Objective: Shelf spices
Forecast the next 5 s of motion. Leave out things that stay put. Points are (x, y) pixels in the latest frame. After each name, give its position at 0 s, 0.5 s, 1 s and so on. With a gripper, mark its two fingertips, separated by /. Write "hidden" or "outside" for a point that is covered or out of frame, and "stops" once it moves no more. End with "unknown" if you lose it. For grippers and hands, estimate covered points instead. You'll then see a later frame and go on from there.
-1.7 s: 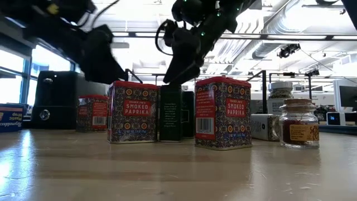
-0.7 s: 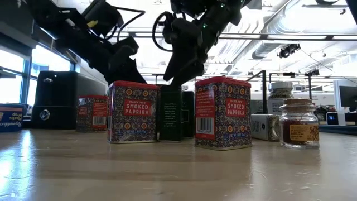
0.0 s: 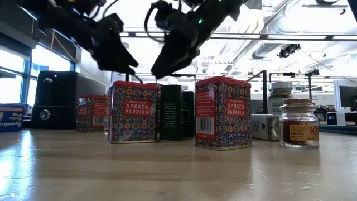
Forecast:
white-labelled spice jar: (153, 108) (153, 108) (153, 108) (153, 108) (153, 108) (165, 79) (227, 68) hidden hidden hidden hidden
robot's left gripper: (135, 72)/(138, 66) (124, 72)/(127, 67) stops
robot's right gripper: (153, 73)/(156, 78) (149, 80)/(153, 85) (148, 70)/(154, 75) (147, 78)/(156, 81) (146, 89)/(155, 91) (162, 61)/(168, 64) (219, 57)/(220, 59) (227, 84)/(227, 85) (229, 86)/(229, 86) (229, 71)/(229, 71) (244, 67)/(244, 68)

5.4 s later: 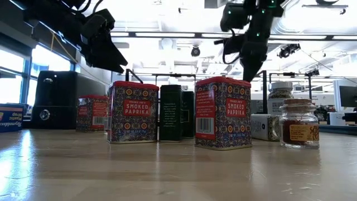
robot's right gripper: (244, 88)/(244, 88) (240, 93)/(240, 93) (237, 92)/(237, 92) (249, 92)/(249, 92) (247, 92)/(247, 92) (244, 91)/(244, 91) (244, 91)/(244, 91) (236, 78)/(236, 78) (190, 45)/(190, 45) (183, 75)/(184, 76) (210, 97)/(206, 97)

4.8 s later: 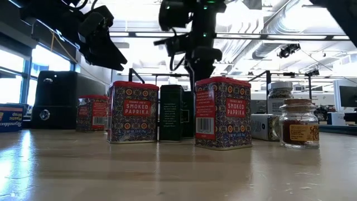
green-labelled glass spice jar: hidden hidden hidden hidden hidden hidden (186, 90) (175, 41) (169, 19) (167, 14) (166, 14)
dark green spice tin: (183, 114) (183, 114) (183, 114) (183, 114) (183, 114) (176, 114) (172, 114) stops
robot's left gripper: (124, 69)/(127, 63) (123, 70)/(126, 65) (123, 70)/(126, 65) (121, 72)/(123, 67) (121, 72)/(123, 67) (122, 71)/(124, 66) (121, 66)/(123, 63) (139, 33)/(141, 26) (162, 39)/(160, 26) (172, 32)/(169, 19) (171, 31)/(167, 21)
robot's right gripper: (197, 95)/(194, 94) (233, 94)/(229, 96) (211, 94)/(202, 95) (205, 104)/(185, 103) (210, 131)/(189, 126) (198, 118)/(191, 115) (184, 93)/(184, 93) (164, 29)/(170, 36) (161, 7)/(166, 16) (160, 5)/(164, 14) (160, 5)/(166, 19)

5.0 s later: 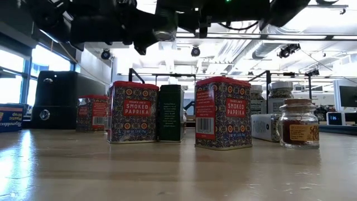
green-labelled glass spice jar: (166, 14) (142, 8) (138, 9) (138, 9) (185, 39) (231, 70) hidden hidden hidden hidden (239, 90)
robot's left gripper: (171, 31)/(167, 21) (148, 23)/(132, 9) (145, 24)/(128, 9) (146, 25)/(128, 9) (154, 39)/(138, 20) (156, 43)/(143, 25) stops
robot's right gripper: (160, 5)/(166, 19) (192, 3)/(191, 11) outside outside outside (223, 58)/(223, 61) (233, 84)/(234, 84) (231, 85)/(233, 85) (233, 86)/(234, 86) (236, 87)/(237, 86) (233, 78)/(235, 78)

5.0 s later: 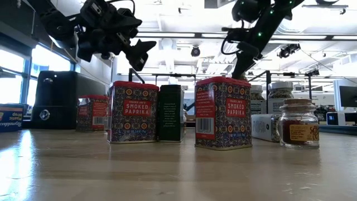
robot's left gripper: (156, 44)/(143, 25) (156, 44)/(143, 24) (156, 44)/(143, 24) (156, 44)/(143, 24) (156, 43)/(143, 24) (157, 44)/(144, 24) (157, 44)/(144, 25) (157, 44)/(144, 25) (157, 44)/(144, 25) (146, 40)/(134, 21) (127, 43)/(118, 27)
robot's right gripper: (233, 78)/(235, 78) (235, 80)/(237, 79) (237, 81)/(239, 80) (239, 82)/(241, 81) (239, 75)/(241, 74) (249, 77)/(249, 77) (247, 95)/(247, 94) (245, 95)/(245, 95) (240, 80)/(241, 80) (205, 39)/(205, 39) (219, 47)/(215, 57)

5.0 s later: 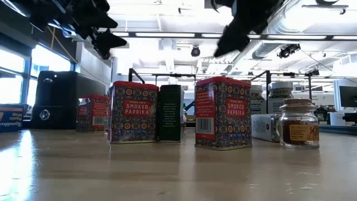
robot's right gripper: (219, 47)/(215, 57) (230, 89)/(221, 96) (221, 86)/(219, 88) (194, 41)/(194, 43) (206, 80)/(206, 80) (208, 94)/(207, 94) (213, 97)/(213, 96) (214, 93)/(214, 91) (202, 88)/(204, 87) (205, 93)/(207, 93) (207, 94)/(209, 93)

